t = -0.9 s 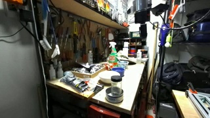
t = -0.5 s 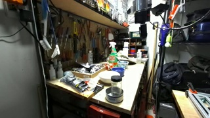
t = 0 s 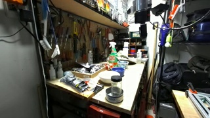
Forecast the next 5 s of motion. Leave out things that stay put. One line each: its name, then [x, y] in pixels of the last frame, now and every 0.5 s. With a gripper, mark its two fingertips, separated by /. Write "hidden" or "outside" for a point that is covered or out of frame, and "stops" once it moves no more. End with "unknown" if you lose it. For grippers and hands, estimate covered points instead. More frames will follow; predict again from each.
blue bowl: [118, 72] [118, 72] [118, 72] [118, 72] [118, 72] [118, 72] [117, 71] [116, 65] [114, 64] [112, 68] [109, 72]
gripper: [142, 43]/[144, 46] [139, 47]/[137, 50] [135, 59]/[128, 61] [133, 62]/[124, 64] [130, 65]/[121, 66] [126, 71]/[120, 72] [123, 71]/[122, 72] [123, 63]/[122, 63] [118, 64]/[117, 64] [117, 69]/[116, 69] [115, 71]/[114, 71]

